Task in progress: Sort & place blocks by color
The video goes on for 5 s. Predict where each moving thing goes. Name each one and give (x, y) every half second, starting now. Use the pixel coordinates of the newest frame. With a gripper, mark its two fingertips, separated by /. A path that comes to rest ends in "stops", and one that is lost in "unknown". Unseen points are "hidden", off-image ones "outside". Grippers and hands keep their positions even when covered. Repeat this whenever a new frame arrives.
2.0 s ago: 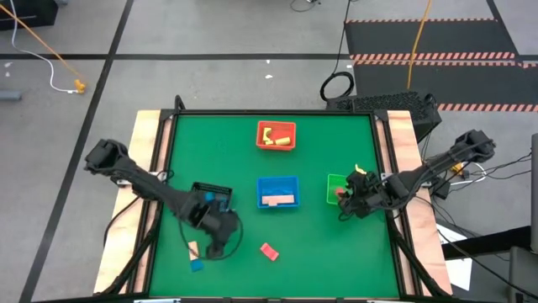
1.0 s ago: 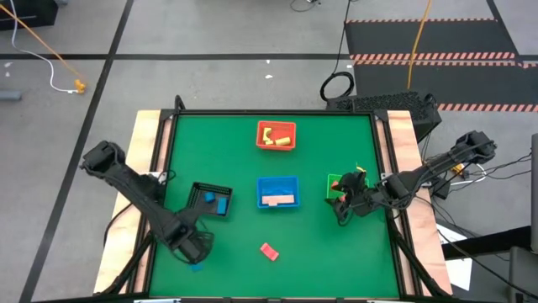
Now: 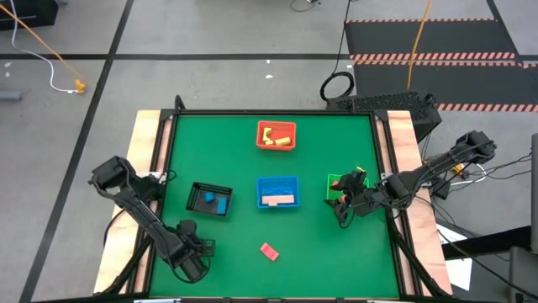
tan wooden block: hidden hidden (245, 205) (276, 208) (289, 212) (283, 216) (284, 216) (286, 213) (289, 210) (280, 194) (274, 189)
robot's left gripper: (188, 245)/(197, 246) (197, 240)/(204, 242) (244, 200)/(248, 205) (281, 194)/(282, 203) (289, 211)/(287, 220) (282, 215)/(282, 223) (283, 216)/(282, 224) (287, 210)/(286, 218) (288, 208)/(287, 216) (294, 188)/(293, 205) (281, 177)/(282, 194)
robot's right gripper: (323, 199)/(330, 188) (323, 199)/(329, 188) (314, 199)/(319, 187) (318, 192)/(315, 183) (314, 202)/(305, 188) (295, 211)/(283, 197) (292, 214)/(283, 203) (297, 219)/(286, 209) (291, 209)/(289, 207) (283, 195)/(282, 194) (275, 191)/(274, 190)

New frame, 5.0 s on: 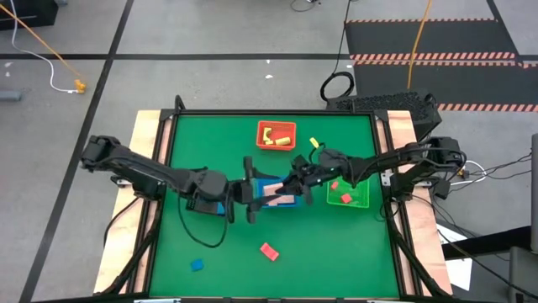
tan wooden block: (274, 189) (279, 189) (285, 189) stops
red rectangular block: (269, 252) (269, 252) (269, 252) (269, 252) (269, 252) (269, 252) (270, 252) (270, 253) (271, 252) (268, 256) (280, 239)
robot's left gripper: (281, 177)/(282, 194) (257, 189)/(259, 203) (247, 213)/(246, 224) (245, 218)/(243, 230) (244, 222)/(242, 234) (244, 229)/(241, 241) stops
robot's right gripper: (275, 191)/(274, 190) (279, 191)/(279, 189) (278, 198)/(279, 190) (284, 233)/(283, 220) (281, 251)/(279, 238) (271, 263)/(268, 250) (272, 258)/(270, 249) (275, 262)/(272, 254) (274, 260)/(273, 255) (273, 263)/(272, 261) (283, 249)/(282, 247)

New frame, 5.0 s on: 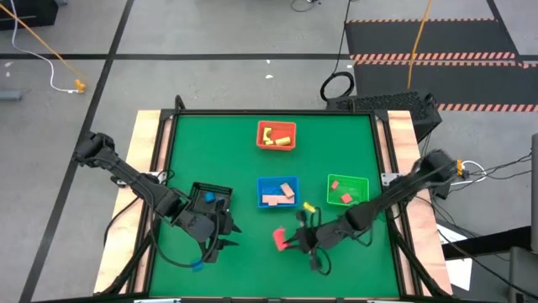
red rectangular block: (280, 239) (322, 204) (342, 199) (345, 199) (343, 199) (342, 198) (340, 195) (339, 192) (339, 191) (339, 191) hidden
blue cube: (197, 265) (197, 265) (197, 265) (197, 265) (197, 265) (197, 265) (198, 265) (199, 264) (200, 263) (200, 263) (204, 251)
robot's left gripper: (241, 232)/(238, 245) (234, 231)/(233, 243) (207, 255)/(204, 267) (199, 257)/(200, 268) (194, 262)/(196, 273) (194, 262)/(196, 272) (191, 261)/(193, 271) (197, 261)/(199, 271) (204, 256)/(204, 267) (204, 256)/(203, 267) (207, 253)/(208, 261)
robot's right gripper: (283, 249)/(282, 247) (321, 210)/(321, 209) (345, 202)/(346, 201) (346, 205)/(350, 199) (338, 211)/(345, 201) (336, 213)/(343, 202) (336, 207)/(343, 197) (331, 205)/(338, 194) (330, 206)/(336, 196) (320, 211)/(326, 201) (314, 215)/(318, 203)

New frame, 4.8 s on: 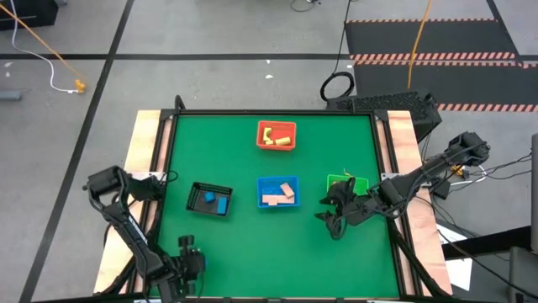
blue cube: (201, 263) (209, 233) (214, 215) hidden hidden (209, 208) stops
robot's left gripper: (203, 257)/(203, 265) (219, 227)/(222, 235) (216, 195)/(219, 201) (213, 194)/(216, 204) (215, 192)/(219, 207) (203, 172)/(207, 189) (206, 188)/(201, 207) (211, 195)/(206, 213) (212, 198)/(208, 215) stops
robot's right gripper: (315, 214)/(319, 203) (308, 216)/(311, 205) (304, 217)/(305, 205) (304, 217)/(305, 205) (303, 210)/(304, 198) (313, 183)/(317, 173) (320, 188)/(319, 179) (323, 188)/(322, 178) stops

